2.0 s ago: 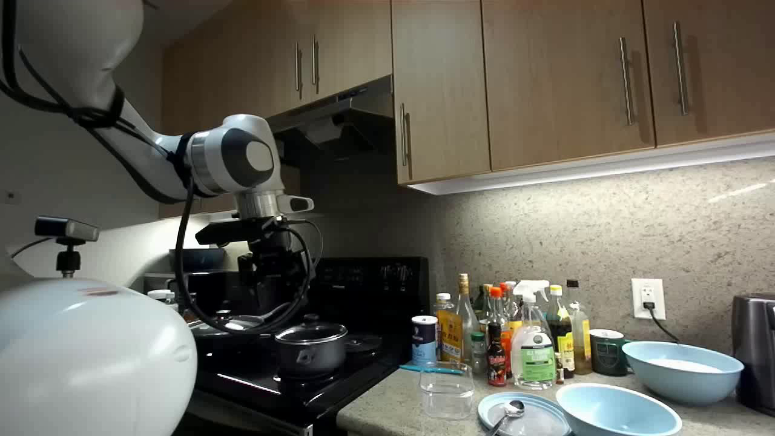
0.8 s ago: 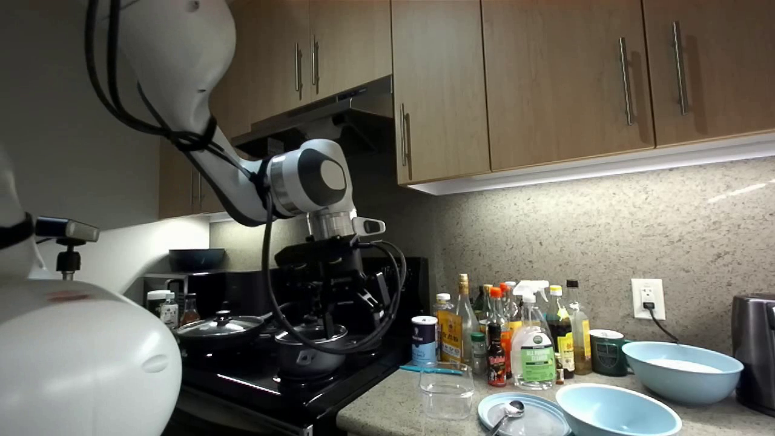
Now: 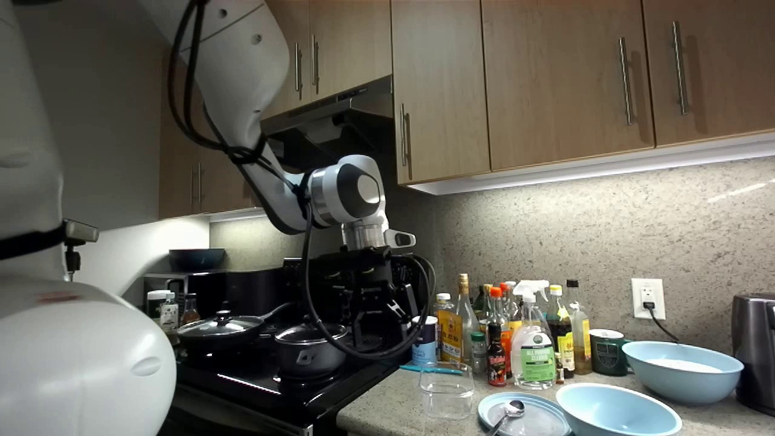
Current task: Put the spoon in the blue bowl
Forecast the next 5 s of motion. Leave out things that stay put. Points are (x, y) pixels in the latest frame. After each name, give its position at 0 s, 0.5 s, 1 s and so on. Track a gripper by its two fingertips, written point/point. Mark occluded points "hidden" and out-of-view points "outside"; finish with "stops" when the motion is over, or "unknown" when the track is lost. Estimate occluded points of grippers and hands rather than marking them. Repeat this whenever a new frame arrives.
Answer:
gripper: (401, 344)/(359, 344) (445, 363)/(402, 362) (447, 364)/(404, 363) (484, 380)/(441, 377) (511, 399)/(468, 393) (513, 398)/(469, 392) (527, 406)/(484, 400) (522, 417)/(479, 410) (528, 422)/(484, 414) (531, 406)/(488, 399) (529, 408)/(486, 399)

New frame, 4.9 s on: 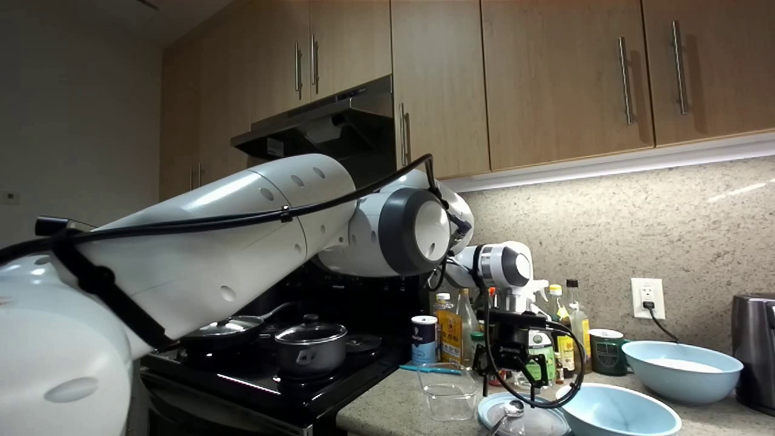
metal spoon: (505, 418) (505, 418) (505, 418) (505, 418) (505, 418) (506, 418) (512, 416) (516, 395) (531, 376) (541, 377) (552, 385)
clear plastic container: (448, 392) (442, 391) (427, 387) stops
gripper: (531, 407)/(488, 397) (519, 408)/(477, 399) (494, 396)/(455, 390) (500, 403)/(461, 396) (535, 431)/(491, 417) (527, 434)/(500, 425) (514, 429)/(509, 427) (514, 408)/(509, 407) (543, 381)/(538, 380) (549, 379)/(544, 378) (558, 403)/(553, 402)

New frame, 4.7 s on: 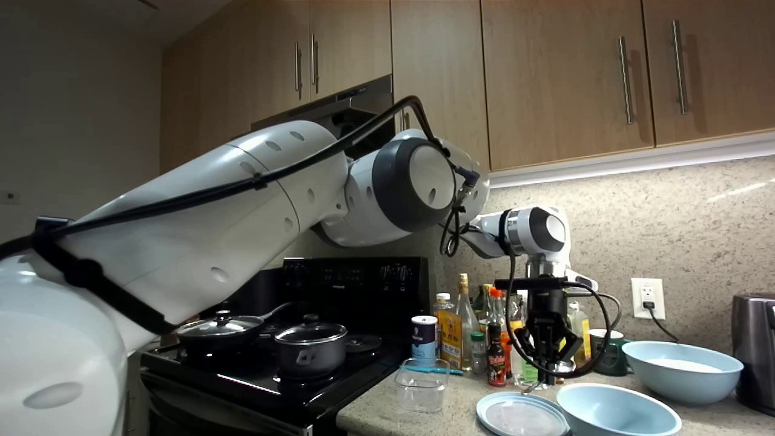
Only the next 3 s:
metal spoon: (541, 383) (562, 387) (582, 391) (589, 393) (596, 394) hidden hidden
gripper: (549, 384)/(544, 383) (574, 414)/(569, 413) (590, 398)/(584, 396) (596, 386)/(590, 385) (607, 395)/(601, 393) (613, 401)/(592, 395) (625, 397)/(580, 386)

